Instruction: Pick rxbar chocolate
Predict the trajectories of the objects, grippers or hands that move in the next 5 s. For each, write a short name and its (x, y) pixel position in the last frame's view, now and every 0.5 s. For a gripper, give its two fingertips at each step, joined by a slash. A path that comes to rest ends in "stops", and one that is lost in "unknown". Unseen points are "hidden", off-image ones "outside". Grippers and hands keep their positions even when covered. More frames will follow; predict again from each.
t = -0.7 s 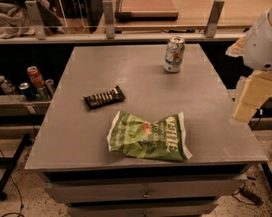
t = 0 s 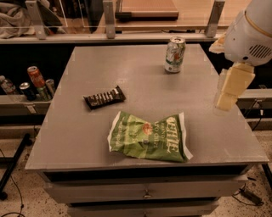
robot gripper: (220, 113)/(210, 50) (192, 103)/(182, 50) (164, 93)/(154, 50) (157, 96)/(147, 53) (150, 98)/(139, 56) (142, 101)/(129, 60) (130, 104)/(116, 65) (120, 106)/(104, 66) (113, 107)/(96, 68) (110, 109)/(91, 70) (110, 111)/(92, 72)

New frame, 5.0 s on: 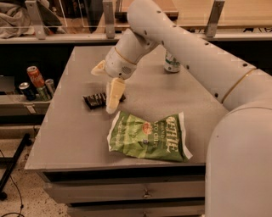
black rxbar chocolate bar: (105, 98) (105, 98) (105, 98) (105, 98) (105, 99) (106, 96) (110, 88) (114, 78) (119, 67) (124, 59) (127, 55)
robot gripper: (110, 111)/(92, 72) (108, 111)/(93, 78) (107, 110)/(94, 83) (105, 109)/(95, 88) (102, 106)/(96, 93) (103, 103)/(98, 90) (108, 95)/(102, 82) (112, 85)/(106, 71) (117, 75)/(111, 61) (122, 68)/(115, 53) (124, 64)/(117, 48)

